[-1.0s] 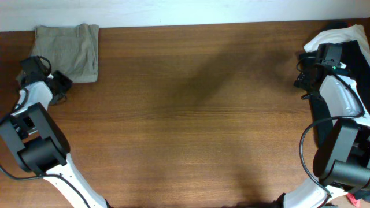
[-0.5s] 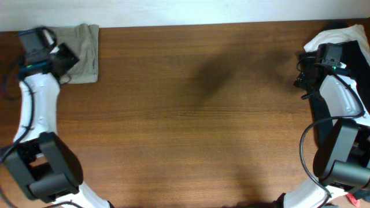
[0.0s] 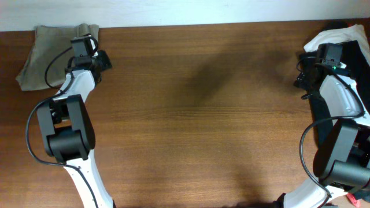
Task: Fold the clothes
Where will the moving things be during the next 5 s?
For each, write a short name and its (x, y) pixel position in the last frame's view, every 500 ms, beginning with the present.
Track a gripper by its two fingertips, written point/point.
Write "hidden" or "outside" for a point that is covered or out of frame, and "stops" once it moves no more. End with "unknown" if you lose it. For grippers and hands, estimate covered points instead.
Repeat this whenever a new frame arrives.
folded khaki shorts: (62, 57) (57, 58) (52, 59) stops
robot's left gripper: (99, 58)/(99, 58) (95, 63)/(95, 63) (84, 65)/(84, 65) (76, 57)/(90, 52) (79, 79)/(114, 74) (93, 120)/(126, 115) (105, 133)/(136, 135) (85, 132)/(116, 128) (86, 135)/(116, 130) stops
robot's right gripper: (306, 84)/(331, 97) (306, 84)/(331, 97) (306, 84)/(331, 97) (306, 84)/(331, 97) (306, 84)/(331, 97) (306, 84)/(331, 97) (306, 83)/(332, 97) (306, 83)/(332, 97) (306, 83)/(332, 97) (298, 78)/(324, 90) (323, 49)/(362, 67)

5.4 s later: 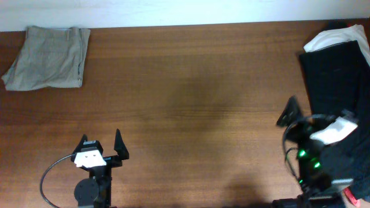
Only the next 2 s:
robot's right gripper: (292, 96)/(321, 109) (270, 119)/(294, 124) (265, 121)/(289, 127) stops

